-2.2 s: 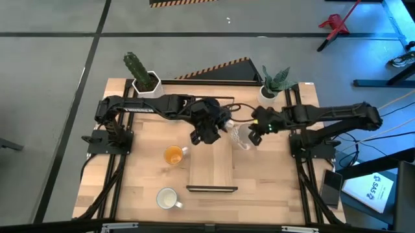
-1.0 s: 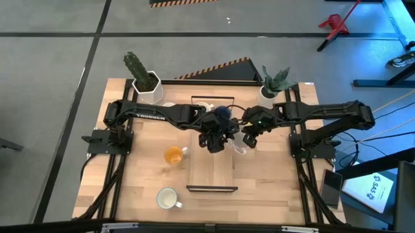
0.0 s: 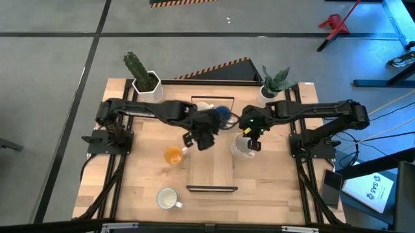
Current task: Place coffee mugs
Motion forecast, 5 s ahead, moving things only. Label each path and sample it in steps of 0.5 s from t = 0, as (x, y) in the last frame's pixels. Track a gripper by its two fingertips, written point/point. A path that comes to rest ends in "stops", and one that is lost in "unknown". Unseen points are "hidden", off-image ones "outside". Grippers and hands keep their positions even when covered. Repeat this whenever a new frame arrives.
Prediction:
robot's left gripper: (218, 135)/(212, 138) (207, 124)/(203, 129) (210, 125)/(206, 131) (211, 123)/(206, 128) (212, 123)/(207, 128) (216, 124)/(211, 129) (230, 117)/(227, 124) (240, 128)/(236, 134) (244, 147)/(239, 151) (243, 151)/(238, 155) (242, 154)/(240, 155)
robot's right gripper: (244, 137)/(244, 137) (237, 136)/(237, 136) (247, 137)/(247, 137) (247, 140)/(247, 140) (245, 143)/(245, 140) (244, 137)/(244, 131) (268, 127)/(270, 121) (276, 121)/(279, 115) stops

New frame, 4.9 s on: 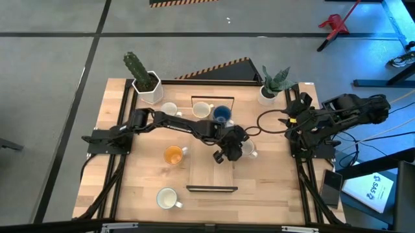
white patterned mug: (246, 148) (245, 146) (232, 131) (222, 132) (219, 139) (220, 142) stops
robot's left gripper: (241, 153)/(239, 155) (243, 155)/(243, 155) (228, 141)/(228, 141) (222, 145)/(222, 146) (220, 147)/(220, 148) (220, 149)/(220, 149) (219, 150)/(219, 150) (221, 148)/(219, 152) (215, 139)/(213, 145) (181, 131)/(180, 137) (177, 158)/(176, 164)

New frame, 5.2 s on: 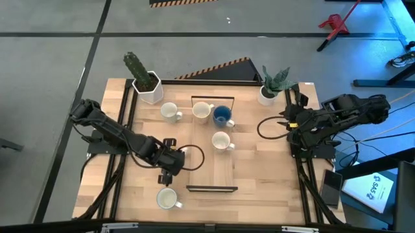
mug with orange interior: (174, 155) (174, 155) (174, 155) (194, 152) (211, 160) (221, 169) (222, 171) (223, 172) stops
robot's left gripper: (177, 161)/(176, 167) (175, 164)/(174, 168) (176, 166)/(176, 167) (190, 163)/(190, 164) (209, 173)/(209, 173) (216, 179)/(216, 179) (216, 180)/(216, 180) (216, 179)/(216, 180) (217, 180)/(216, 181) stops

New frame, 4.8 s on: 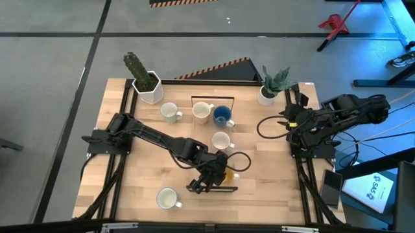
striped mug with pale interior: (167, 198) (167, 198) (167, 198) (167, 198) (167, 198) (167, 198) (166, 197) (162, 193) (158, 189) (170, 159) (184, 139)
robot's left gripper: (219, 178)/(216, 182) (220, 174)/(217, 178) (192, 166)/(190, 171) (174, 184)/(174, 189) (163, 189)/(164, 193) (163, 189)/(164, 194) (165, 189)/(165, 193) (165, 190)/(165, 191) (157, 180)/(157, 180) (165, 150)/(165, 151) (180, 126)/(180, 126)

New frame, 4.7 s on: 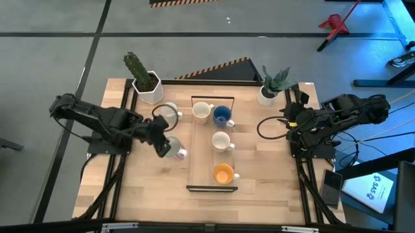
striped mug with pale interior: (174, 149) (190, 132) (194, 130) (196, 133) (198, 135) (199, 137) (200, 137) (201, 138) stops
robot's left gripper: (169, 142)/(169, 142) (183, 123)/(184, 124) (188, 127)/(189, 127) (190, 130)/(190, 130) (190, 131)/(191, 132) (192, 131)/(193, 132) (193, 131)/(194, 132) (194, 129)/(197, 131) (197, 130)/(200, 132) (196, 125)/(200, 127) (170, 112)/(173, 116)

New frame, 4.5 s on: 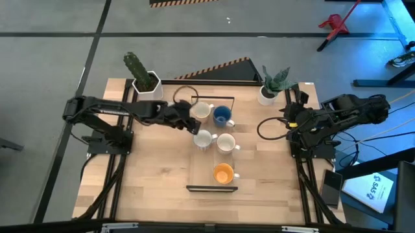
pale grey mug: (170, 113) (170, 113) (170, 113) (170, 113) (170, 113) (170, 113) (171, 120) (172, 127) (174, 148) (185, 159) (191, 163)
robot's left gripper: (196, 125)/(200, 127) (170, 112)/(173, 116) (172, 117)/(172, 122) (166, 120)/(167, 124) (169, 120)/(170, 125) (169, 116)/(170, 120) (169, 123)/(169, 123) (172, 133)/(172, 133) (172, 154)/(172, 155) (184, 166)/(184, 167) (191, 171)/(191, 171)

